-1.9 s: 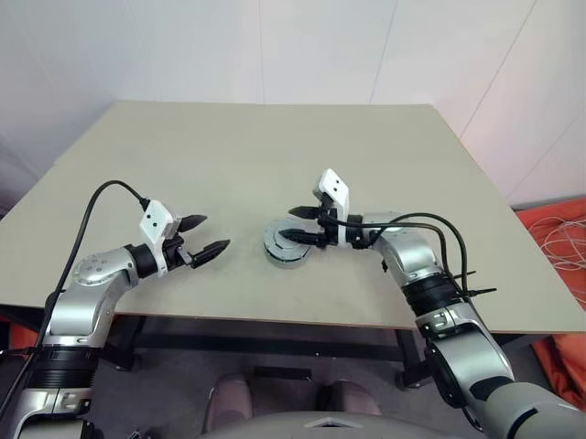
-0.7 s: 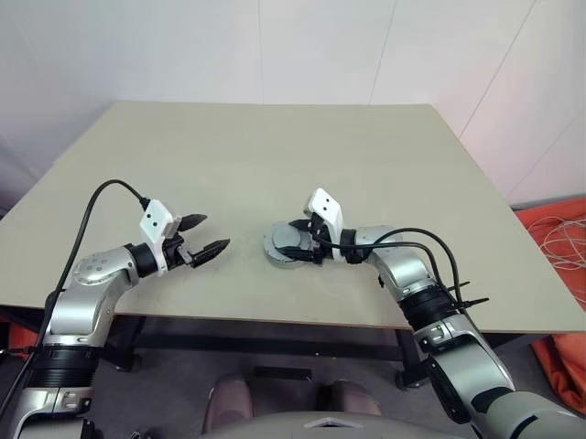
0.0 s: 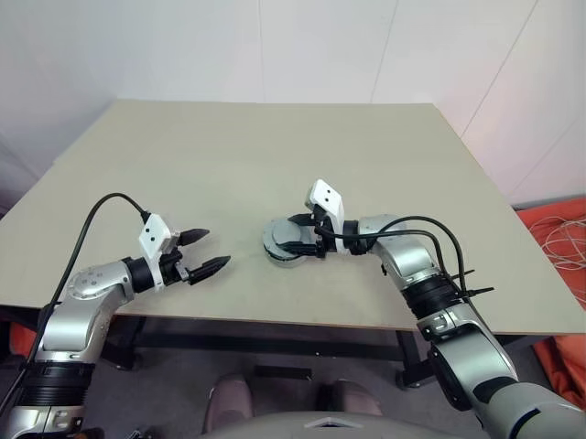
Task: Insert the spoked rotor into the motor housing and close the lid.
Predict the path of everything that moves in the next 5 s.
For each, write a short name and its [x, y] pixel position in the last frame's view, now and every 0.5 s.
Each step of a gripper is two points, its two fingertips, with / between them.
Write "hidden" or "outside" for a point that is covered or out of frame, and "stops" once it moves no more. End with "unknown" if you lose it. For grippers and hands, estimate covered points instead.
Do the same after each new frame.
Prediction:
left gripper: [211, 231]/[232, 257] [211, 231]/[233, 257] [211, 231]/[233, 257] [213, 229]/[233, 254] [213, 227]/[234, 253] [214, 229]/[235, 254] [252, 224]/[258, 229] [273, 232]/[276, 234] [274, 232]/[277, 233] stops
right gripper: [287, 219]/[276, 245] [288, 223]/[277, 250] [288, 223]/[278, 251] [288, 223]/[278, 250] [288, 223]/[278, 250] [288, 223]/[278, 251] [288, 223]/[278, 251] [288, 224]/[279, 251] [294, 221]/[284, 246] [322, 198]/[308, 216] [337, 233]/[330, 219]

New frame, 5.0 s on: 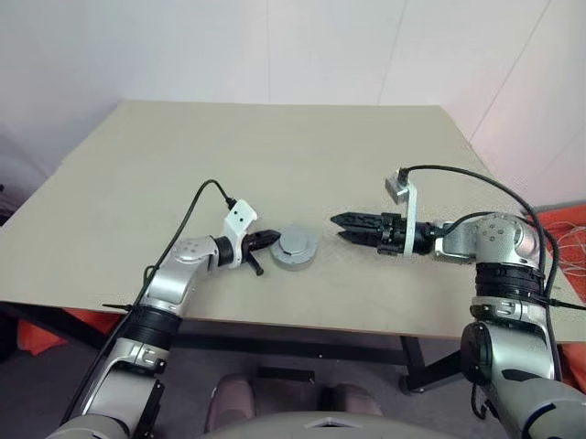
round grey lid: [294, 244] [296, 244] [295, 244] [292, 242] [291, 235] [289, 223] [286, 211] [277, 208] [270, 213] [271, 216] [262, 216]
grey motor housing: [294, 250] [296, 250] [295, 249] [292, 248] [291, 241] [289, 229] [286, 217] [277, 212] [270, 215] [271, 218] [262, 218]
left gripper: [278, 232]/[281, 235] [280, 234]/[283, 236] [275, 231]/[276, 234] [264, 223]/[262, 228] [251, 211]/[249, 219] [248, 201]/[249, 216] [242, 200]/[247, 218] [254, 202]/[258, 223] [262, 203]/[262, 227] [266, 209]/[262, 228] [259, 210]/[254, 226]
right gripper: [337, 233]/[330, 219] [320, 256]/[309, 237] [313, 260]/[304, 243] [311, 255]/[305, 244] [312, 246]/[307, 236] [311, 236]/[306, 225] [310, 225]/[305, 214] [302, 219]/[297, 207] [295, 222]/[289, 208] [293, 225]/[287, 210] [296, 229]/[285, 210]

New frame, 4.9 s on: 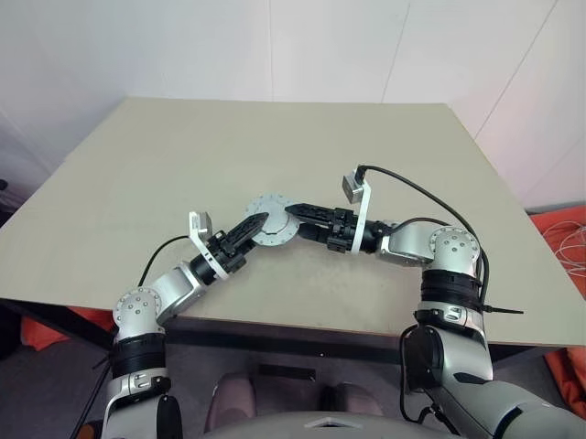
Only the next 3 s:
round grey lid: [272, 219] [223, 201] [174, 183] [162, 198] [166, 204] [168, 206] [171, 207]
grey motor housing: [272, 221] [224, 205] [176, 188] [165, 202] [168, 208] [170, 211] [172, 211]
left gripper: [269, 213]/[263, 230] [220, 196]/[217, 211] [170, 178]/[171, 191] [157, 191]/[161, 202] [159, 188]/[166, 210] [153, 205]/[181, 208] [178, 201]/[221, 207]
right gripper: [295, 230]/[284, 209] [299, 227]/[291, 214] [302, 225]/[298, 220] [302, 224]/[299, 221] [301, 224]/[297, 220] [303, 223]/[300, 219] [328, 216]/[313, 230]

